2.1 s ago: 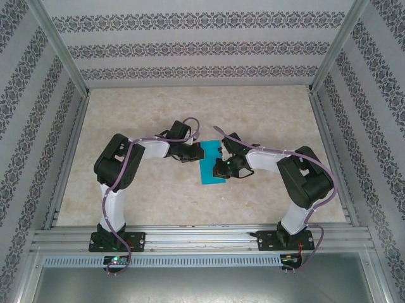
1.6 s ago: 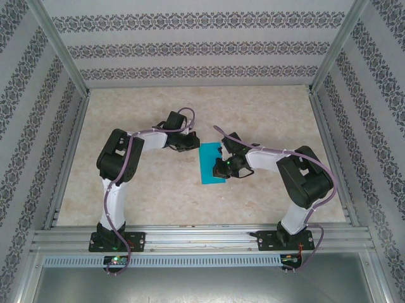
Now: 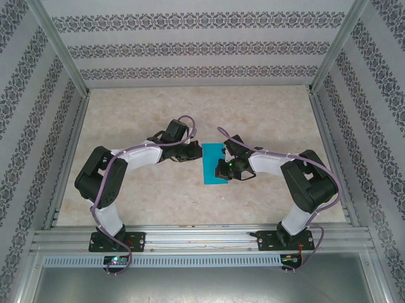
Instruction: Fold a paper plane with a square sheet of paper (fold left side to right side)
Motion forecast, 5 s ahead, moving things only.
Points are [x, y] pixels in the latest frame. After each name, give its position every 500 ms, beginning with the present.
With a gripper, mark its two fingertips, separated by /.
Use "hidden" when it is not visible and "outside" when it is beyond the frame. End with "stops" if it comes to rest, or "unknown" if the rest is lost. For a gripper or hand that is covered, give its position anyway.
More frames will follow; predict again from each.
robot's left gripper: [202, 155]/[202, 155] [206, 161]/[207, 160] [206, 162]/[206, 162] [206, 162]/[206, 162] [206, 162]/[206, 162] [206, 162]/[206, 162] [206, 163]/[206, 162] [206, 162]/[206, 162] [200, 161]/[207, 161] [215, 178]/[225, 185] [219, 175]/[229, 185]
robot's right gripper: [217, 177]/[218, 177] [217, 176]/[217, 177] [217, 172]/[221, 173] [223, 173]/[229, 176] [223, 180]/[229, 182] [222, 177]/[227, 180] [220, 169]/[225, 171] [221, 161]/[224, 163] [222, 163]/[223, 164] stops

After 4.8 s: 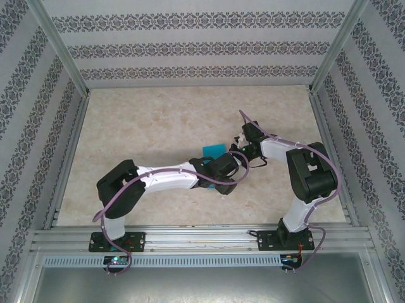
robot's left gripper: [219, 175]/[230, 185] [220, 178]/[224, 182] [219, 178]/[219, 179] [216, 176]/[216, 176] [215, 174]/[216, 174] [212, 171]/[213, 171] [208, 172]/[208, 172] stops
robot's right gripper: [223, 164]/[223, 164] [223, 164]/[223, 164] [225, 154]/[229, 157] [238, 167]/[238, 167] [225, 182]/[226, 182] stops

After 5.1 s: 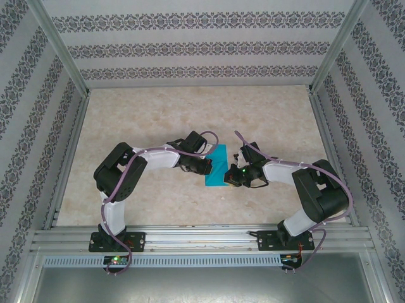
robot's left gripper: [209, 171]/[209, 171] [209, 171]/[209, 171] [209, 171]/[209, 171] [209, 171]/[209, 171] [209, 171]/[209, 171] [208, 171]/[210, 172] [204, 162]/[209, 164] [212, 176]/[215, 176] [213, 180]/[215, 180] [211, 181]/[212, 181] [209, 181]/[211, 181]
robot's right gripper: [224, 182]/[224, 182] [224, 177]/[224, 177] [216, 168]/[216, 168] [215, 169]/[215, 169] [215, 171]/[215, 171] stops

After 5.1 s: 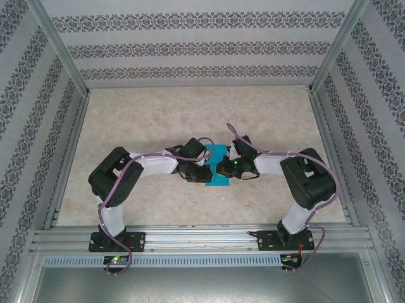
robot's right gripper: [216, 173]/[216, 173] [216, 173]/[216, 173] [215, 169]/[215, 169] [212, 175]/[212, 175] [213, 175]/[213, 175] [217, 171]/[217, 171] [227, 164]/[227, 164] [229, 159]/[229, 159] [216, 169]/[216, 169] stops

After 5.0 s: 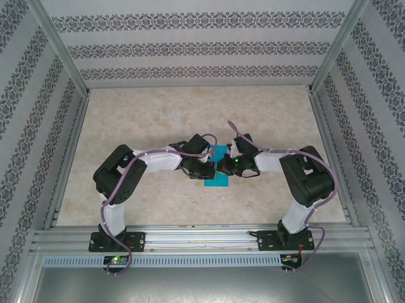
robot's left gripper: [213, 179]/[213, 179] [212, 180]/[212, 180] [210, 182]/[210, 182] [205, 186]/[205, 186] [199, 188]/[200, 188] [213, 174]/[213, 174] [208, 173]/[213, 173] [208, 173]/[212, 173] [211, 170]/[211, 170] [209, 168]/[209, 168] [208, 168]/[208, 168]
robot's right gripper: [217, 170]/[217, 170] [217, 170]/[217, 170] [218, 170]/[218, 170] [218, 170]/[218, 170] [219, 169]/[219, 169] [220, 168]/[220, 168] [219, 163]/[222, 165] [228, 156]/[238, 162] [228, 163]/[235, 167] [219, 162]/[225, 166] [215, 161]/[220, 165]

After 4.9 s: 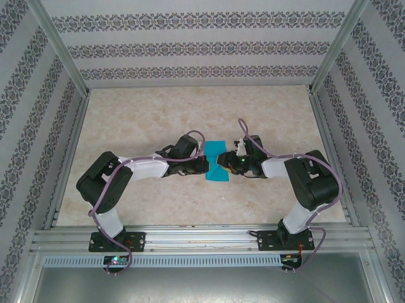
blue folded paper: [216, 161] [214, 160] [211, 160] [213, 156] [221, 123] [217, 109] [212, 110] [213, 109] [210, 114] [201, 126] [186, 152]
robot's left gripper: [208, 168]/[208, 168] [207, 169]/[207, 169] [205, 169]/[205, 169] [196, 165]/[203, 164] [168, 139]/[183, 137] [193, 122]/[198, 121] [206, 125]/[210, 123] [207, 124]/[208, 123] [205, 128]/[205, 128] [196, 139]/[196, 139] [184, 168]/[185, 168]
robot's right gripper: [216, 162]/[222, 166] [213, 160]/[217, 163] [213, 159]/[216, 162] [216, 156]/[216, 156] [227, 125]/[227, 125] [224, 109]/[224, 109] [220, 111]/[220, 111] [220, 111]/[220, 111] [227, 115]/[229, 117] [250, 132]/[265, 137] [263, 142]/[283, 150]

